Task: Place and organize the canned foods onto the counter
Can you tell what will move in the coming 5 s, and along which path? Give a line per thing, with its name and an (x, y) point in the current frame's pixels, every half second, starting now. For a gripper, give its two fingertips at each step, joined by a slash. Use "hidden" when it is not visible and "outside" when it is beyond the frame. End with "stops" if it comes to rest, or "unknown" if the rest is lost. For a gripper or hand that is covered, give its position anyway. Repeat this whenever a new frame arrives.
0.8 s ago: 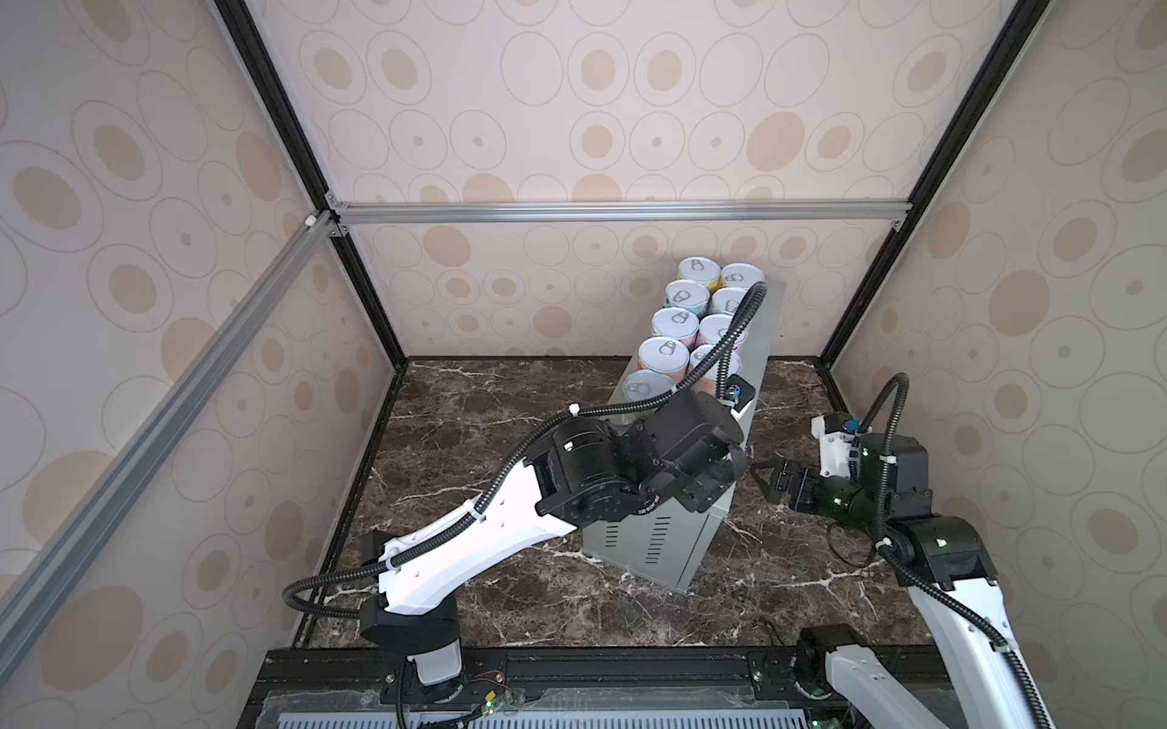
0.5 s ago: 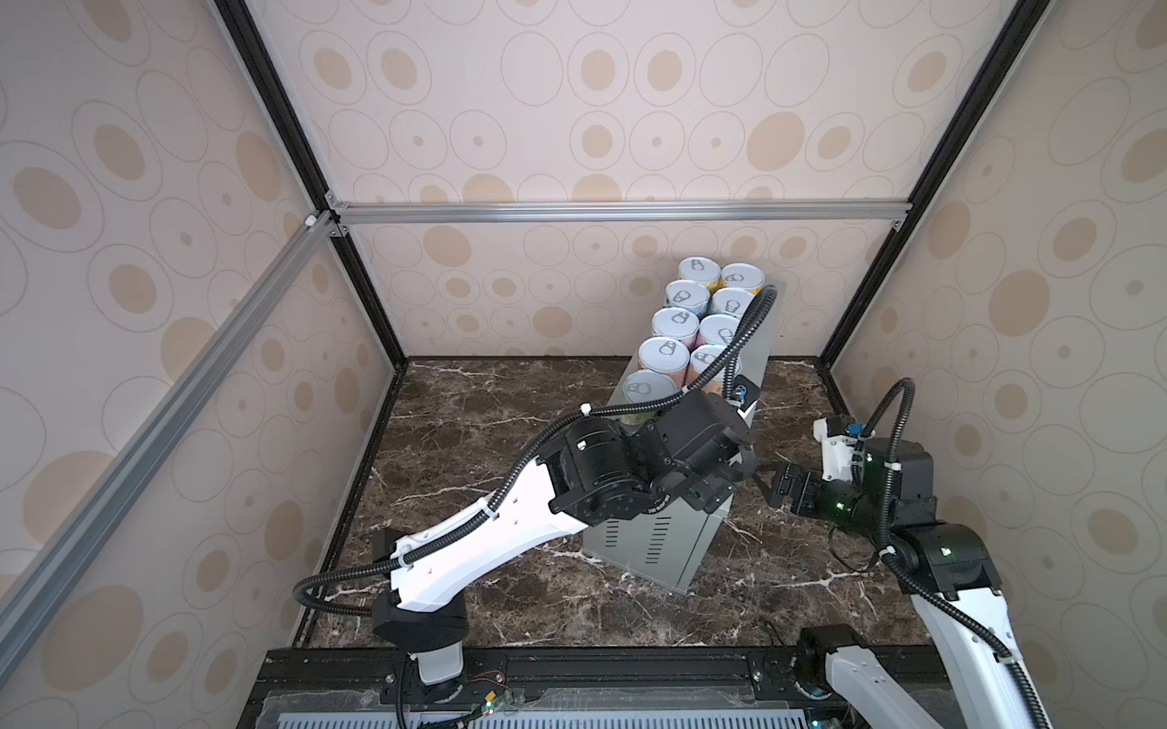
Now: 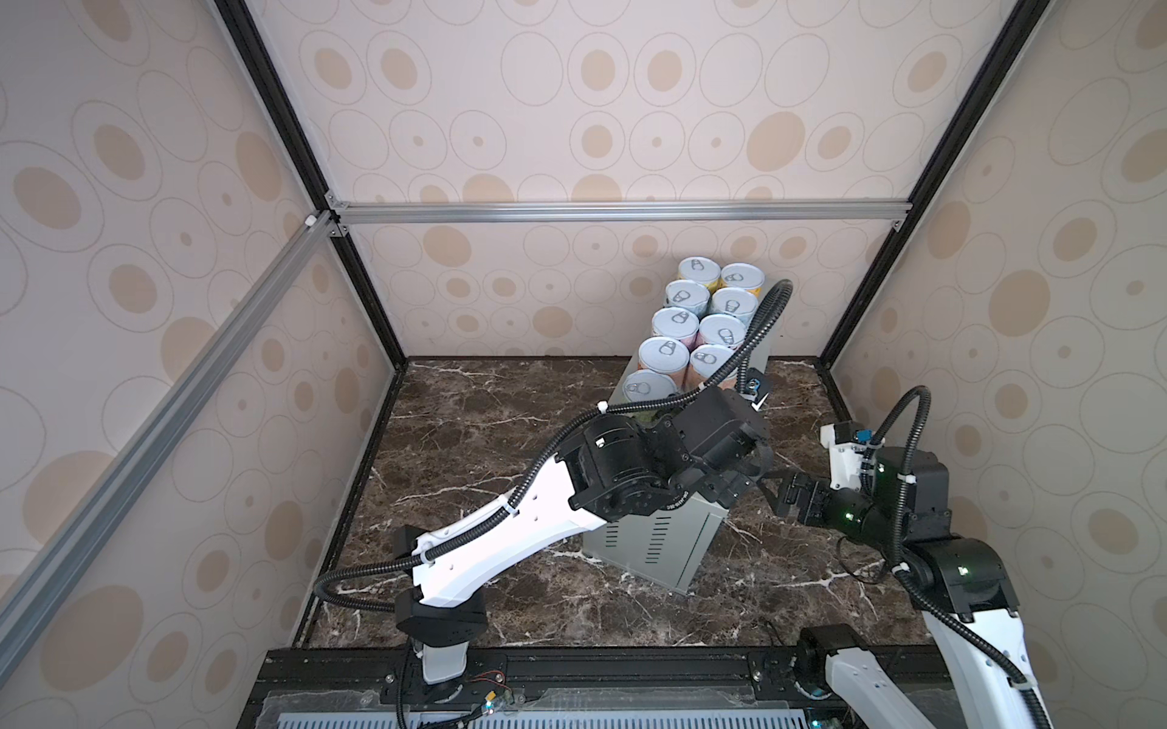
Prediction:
green-labeled can with pull-tab lid: hidden (707, 452) (707, 452) (707, 451) (704, 441) (703, 422) (702, 411) stops
robot's left gripper: (690, 414)/(743, 459) (685, 379)/(748, 424) (542, 373)/(615, 401) (475, 442)/(541, 452) (478, 472)/(539, 478) (477, 474)/(538, 479) (474, 475)/(535, 479) (471, 475)/(532, 478) (459, 465)/(522, 467) (450, 436)/(508, 430) (430, 457)/(480, 442)
robot's right gripper: (757, 477)/(801, 484) (772, 473)/(817, 473) (771, 462)/(814, 448) (741, 466)/(781, 439) (708, 466)/(748, 435) (702, 444)/(739, 424) (697, 436)/(733, 420) (694, 434)/(733, 418) (716, 429)/(765, 408) (754, 455)/(815, 445) (762, 468)/(816, 477)

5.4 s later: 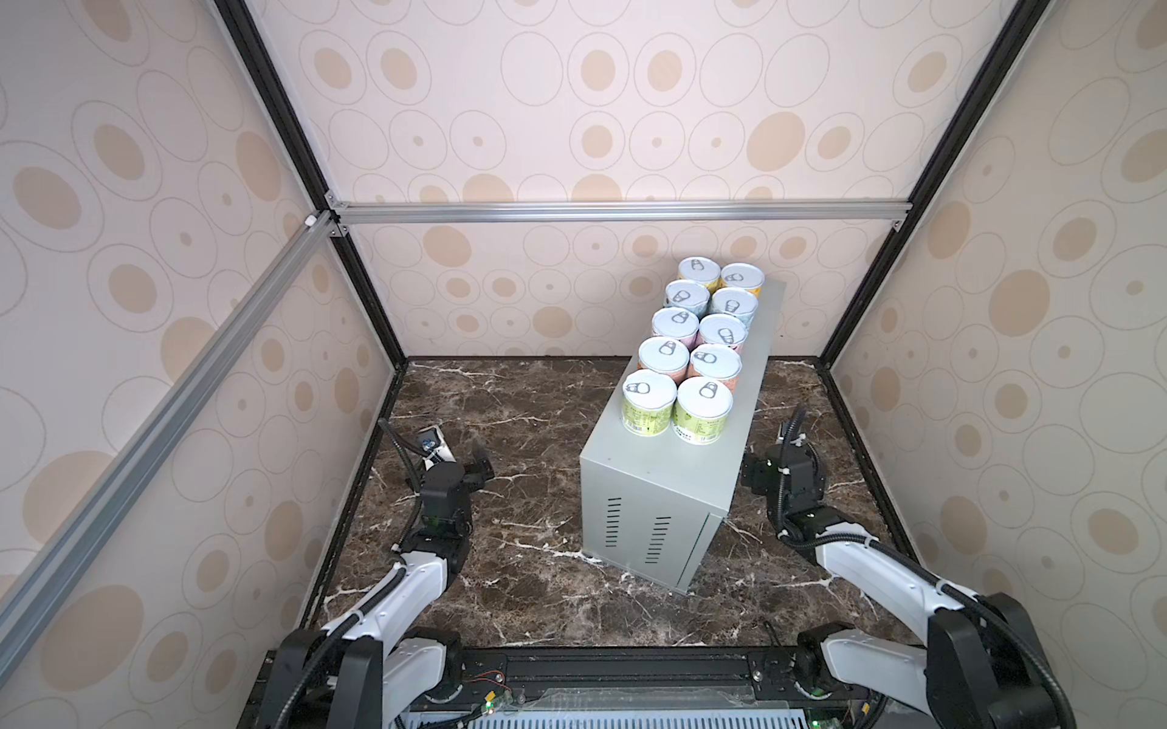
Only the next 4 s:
robot's left gripper: (425, 458)/(472, 442) (430, 440)/(476, 432) (435, 456)/(481, 451) (438, 470)/(486, 468) (438, 449)/(485, 447) stops

